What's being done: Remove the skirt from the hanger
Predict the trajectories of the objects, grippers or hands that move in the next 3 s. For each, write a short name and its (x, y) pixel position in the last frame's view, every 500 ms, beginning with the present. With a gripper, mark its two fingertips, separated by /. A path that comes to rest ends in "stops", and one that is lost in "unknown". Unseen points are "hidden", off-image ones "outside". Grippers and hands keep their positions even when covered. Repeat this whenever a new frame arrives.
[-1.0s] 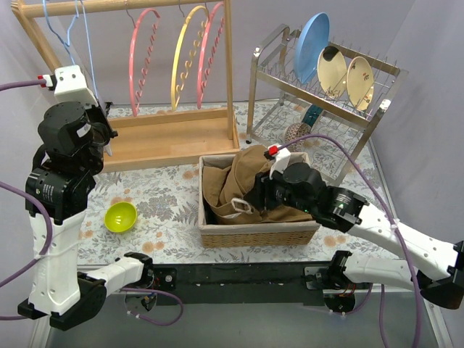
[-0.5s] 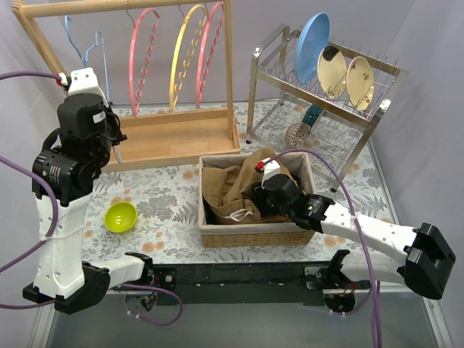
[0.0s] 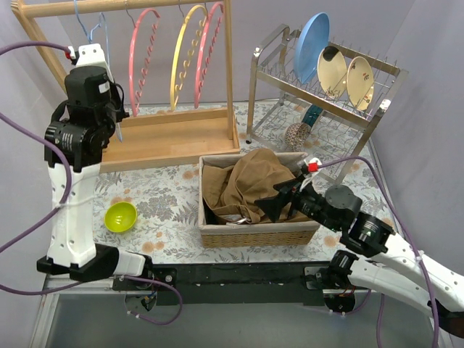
blue wire hanger: (102, 67) (102, 70) (97, 58) (100, 57) (105, 55) (101, 52) (102, 58)
robot's left gripper: (112, 102)/(112, 102) (110, 104)/(110, 104) (104, 87)/(104, 87) (98, 100)/(121, 96) (76, 118)/(106, 104) (141, 156)/(164, 159) (160, 165)/(179, 176)
robot's right gripper: (255, 200)/(272, 186) (268, 195)/(284, 178) (272, 193)/(288, 176) (272, 191)/(289, 174) (275, 184)/(297, 176) (290, 184)/(313, 177) (294, 180)/(317, 173)

